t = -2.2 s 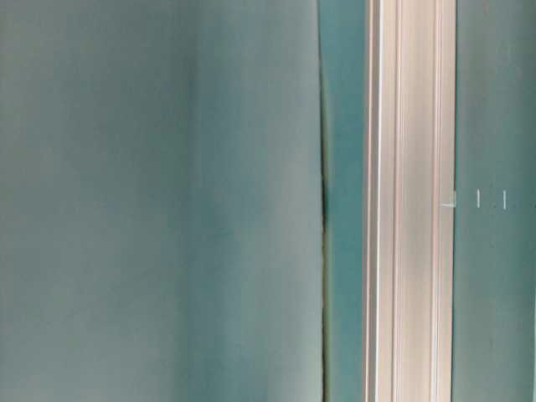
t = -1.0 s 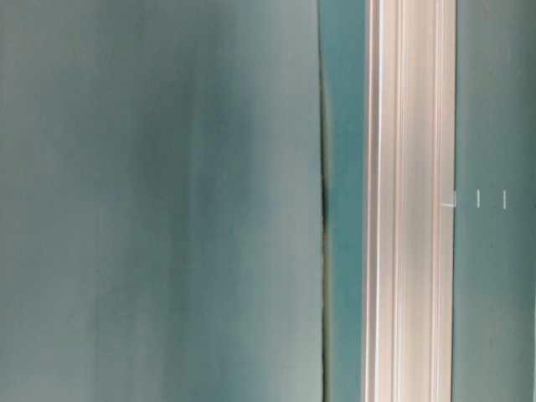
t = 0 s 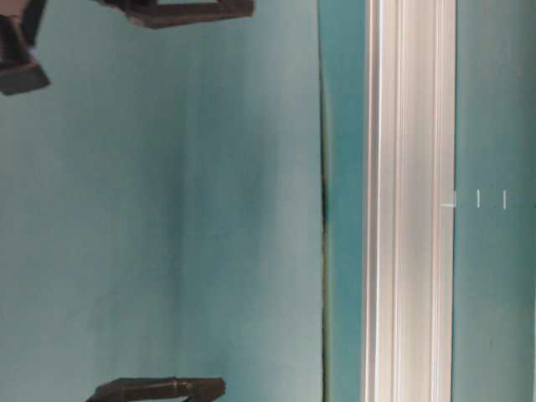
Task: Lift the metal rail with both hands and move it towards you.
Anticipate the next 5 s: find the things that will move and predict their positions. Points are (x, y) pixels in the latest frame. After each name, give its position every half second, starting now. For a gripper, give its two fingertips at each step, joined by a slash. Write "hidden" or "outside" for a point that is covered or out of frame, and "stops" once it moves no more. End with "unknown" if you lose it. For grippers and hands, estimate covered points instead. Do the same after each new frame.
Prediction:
silver metal rail: (409, 203) (409, 203) (409, 203) (409, 203) (409, 203) (409, 203) (409, 203) (409, 203) (350, 206) (216, 201) (75, 196)
left gripper: (224, 387)/(230, 400) (279, 381)/(300, 400) (329, 379)/(362, 400) (364, 379)/(400, 400) (393, 379)/(429, 400) (405, 381)/(441, 400) (411, 389)/(439, 400) (415, 393)/(438, 400) (354, 397)/(377, 400) outside outside
right gripper: (253, 8)/(268, 0) (311, 8)/(337, 0) (338, 17)/(373, 0) (368, 16)/(404, 0) (398, 15)/(433, 0) (409, 15)/(443, 0) (416, 11)/(444, 0) (420, 8)/(444, 0) (365, 10)/(385, 1) outside outside

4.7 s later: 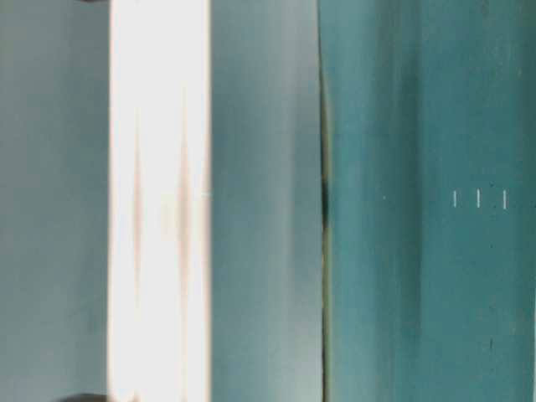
silver metal rail: (159, 198) (26, 195) (0, 196) (70, 199) (208, 203) (327, 202) (397, 200) (437, 203) (453, 204) (466, 204) (472, 205)

